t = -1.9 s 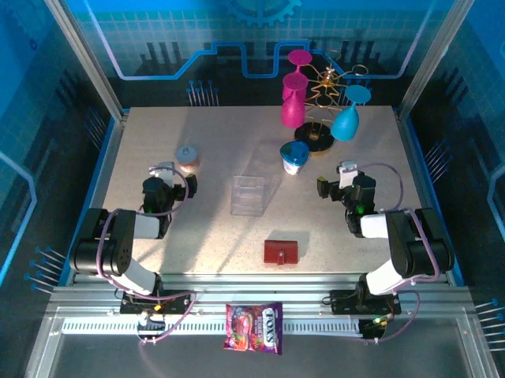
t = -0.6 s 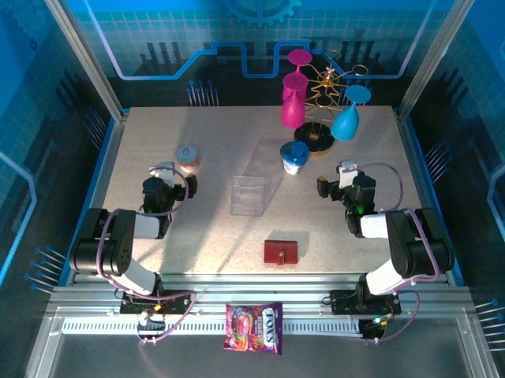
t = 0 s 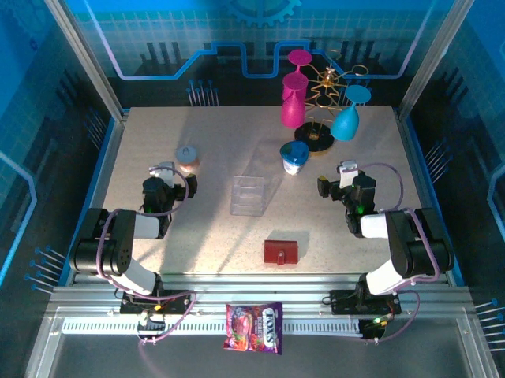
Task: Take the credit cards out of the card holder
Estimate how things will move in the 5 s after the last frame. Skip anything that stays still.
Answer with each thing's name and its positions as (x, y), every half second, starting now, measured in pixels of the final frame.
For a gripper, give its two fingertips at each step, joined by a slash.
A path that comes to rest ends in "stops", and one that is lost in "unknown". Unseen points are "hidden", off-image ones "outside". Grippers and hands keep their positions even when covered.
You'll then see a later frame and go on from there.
red leather card holder: (281, 252) (281, 252) (281, 252) (281, 252) (281, 252) (281, 252) (281, 252) (280, 252) (272, 252) stops
robot's left gripper: (165, 176)/(191, 175) (165, 174)/(191, 174) (166, 163)/(193, 163) (192, 164)/(217, 163) (217, 184)/(240, 180) (226, 187)/(248, 185) (231, 188)/(253, 185) (229, 190)/(252, 187) (227, 192)/(251, 189) (223, 192)/(247, 189) (241, 211)/(265, 213)
robot's right gripper: (323, 177)/(349, 172) (324, 177)/(350, 173) (317, 172)/(344, 164) (302, 185)/(327, 177) (289, 198)/(310, 196) (278, 217)/(300, 225) (285, 237)/(306, 244) (279, 239)/(297, 246) (263, 230)/(281, 236) (246, 225)/(263, 230) (285, 209)/(302, 216)

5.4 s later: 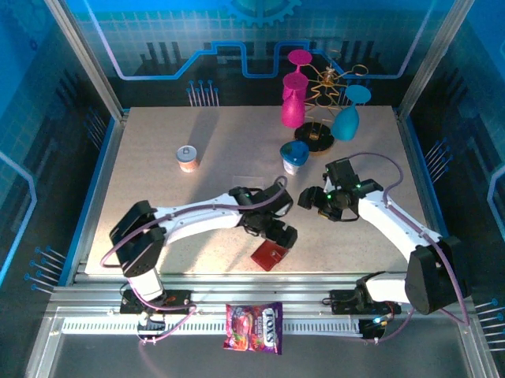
red leather card holder: (270, 252) (270, 252) (268, 251) (265, 246) (262, 242) (260, 240) (258, 239) stops
robot's left gripper: (264, 230)/(288, 241) (263, 240)/(286, 255) (260, 244)/(281, 259) (259, 242)/(278, 255) (247, 231)/(269, 236) (240, 234)/(263, 235) (243, 237)/(269, 236) (241, 228)/(268, 223) (233, 226)/(246, 217) (223, 221)/(232, 212) (222, 220)/(232, 212)
robot's right gripper: (302, 204)/(318, 212) (305, 202)/(322, 210) (305, 204)/(322, 212) (305, 204)/(321, 212) (305, 204)/(321, 213) (303, 206)/(319, 214) (302, 206)/(318, 215) (294, 208)/(311, 215) (272, 220)/(287, 220) (259, 235)/(271, 233) (256, 239)/(266, 237)

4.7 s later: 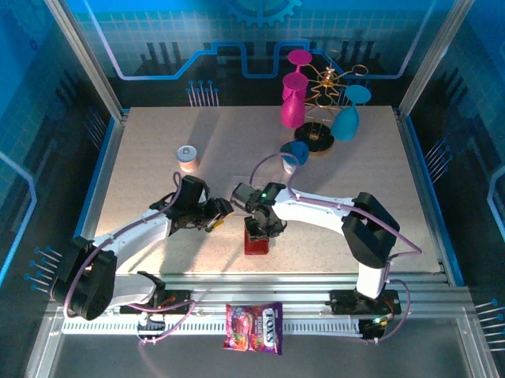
robot's left gripper: (223, 221)/(232, 212) (223, 220)/(232, 212) (226, 222)/(235, 213) (242, 232)/(249, 226) (252, 231)/(254, 229) (255, 234)/(255, 234) (255, 234)/(255, 234) (255, 235)/(256, 234) (255, 234)/(256, 234) (252, 235)/(256, 232) (243, 217)/(247, 214)
robot's right gripper: (257, 237)/(267, 235) (256, 239)/(265, 237) (258, 239)/(263, 238) (262, 238)/(263, 237) (263, 236)/(264, 236) (261, 236)/(262, 236) (274, 236)/(275, 236) (272, 237)/(280, 238) (273, 237)/(279, 238) (274, 236)/(275, 236) (271, 229)/(271, 229)

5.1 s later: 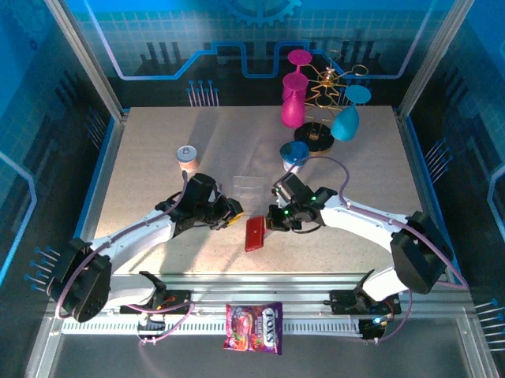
red leather card holder: (256, 233) (247, 233) (243, 234) (244, 235) (248, 235) (250, 235) (252, 235) stops
robot's left gripper: (239, 216)/(243, 212) (232, 214)/(236, 210) (234, 218)/(238, 214) (243, 226)/(248, 223) (252, 231)/(256, 228) (260, 232)/(263, 229) (261, 232)/(264, 229) (261, 232)/(264, 229) (254, 227)/(257, 225) (240, 236)/(243, 234) (238, 239)/(241, 237)
robot's right gripper: (268, 226)/(269, 226) (249, 223)/(250, 223) (250, 225)/(251, 225) (266, 226)/(267, 226) (276, 228)/(277, 228) (279, 227)/(286, 227) (268, 218)/(275, 218) (269, 229)/(272, 230) (271, 233)/(274, 233) (273, 235)/(276, 236) (275, 239)/(277, 239)

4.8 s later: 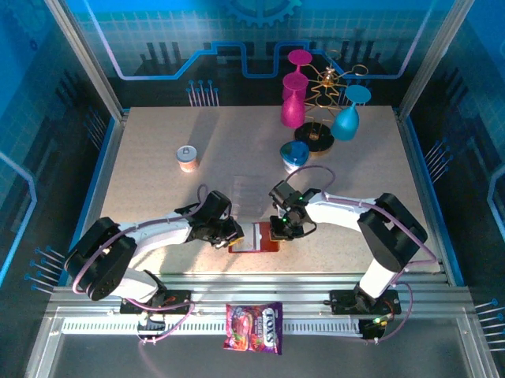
robot's right gripper: (274, 239)/(277, 239) (271, 234)/(273, 234) (271, 238)/(274, 238) (269, 235)/(272, 235) (253, 231)/(257, 232) (248, 233)/(254, 234) stops

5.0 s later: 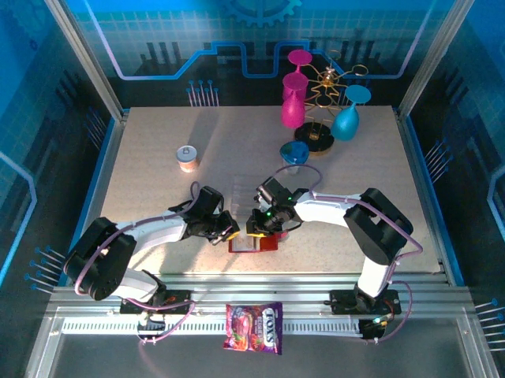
robot's right gripper: (248, 233)/(253, 234) (249, 234)/(254, 235) (252, 235)/(258, 236) (248, 233)/(252, 234) (248, 234)/(254, 235) (252, 234)/(257, 235) (252, 232)/(258, 233) (255, 228)/(261, 229) (257, 230)/(263, 232) stops

